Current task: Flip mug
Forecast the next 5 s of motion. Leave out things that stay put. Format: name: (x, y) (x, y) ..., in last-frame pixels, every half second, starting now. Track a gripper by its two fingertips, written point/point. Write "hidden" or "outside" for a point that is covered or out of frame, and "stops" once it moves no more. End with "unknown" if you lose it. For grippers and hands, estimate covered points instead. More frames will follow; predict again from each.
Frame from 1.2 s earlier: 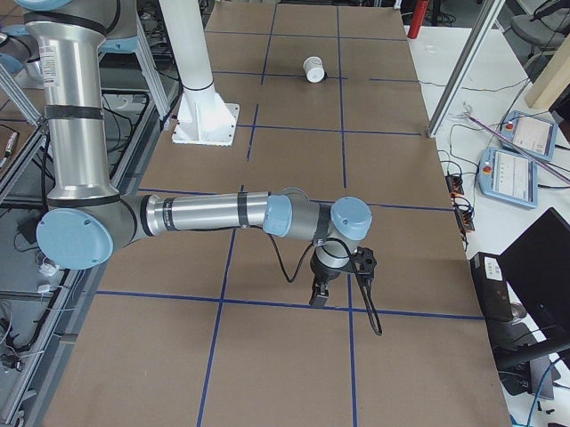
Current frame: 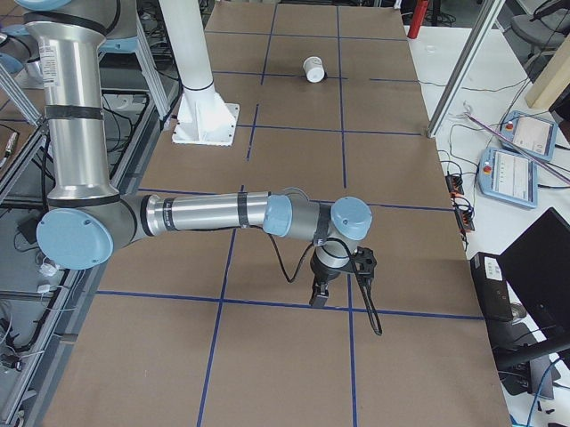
white mug: (313, 69) (313, 69) (313, 69) (313, 69) (313, 69) (315, 70) (317, 71) (320, 71) (325, 71) (320, 80) (313, 92)
left gripper: outside outside (313, 32)/(313, 34) (314, 39)/(313, 41) (315, 51)/(313, 54) (316, 57)/(314, 60) (318, 61)/(315, 62) (320, 63)/(318, 64) (326, 64)/(324, 64) (322, 76)/(321, 75) (317, 92)/(316, 89)

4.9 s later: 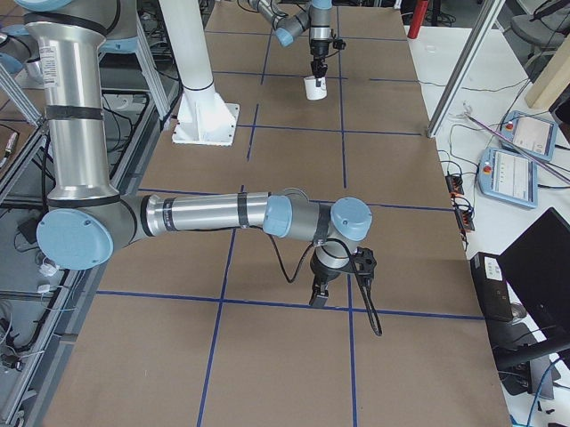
white mug: (315, 87) (307, 106) (304, 116) (304, 120) stops
left gripper: (319, 86)/(318, 84) (311, 109)/(310, 105) (309, 116)/(308, 113) (309, 116)/(308, 113) (314, 94)/(313, 92) (324, 51)/(322, 49) outside outside outside outside outside

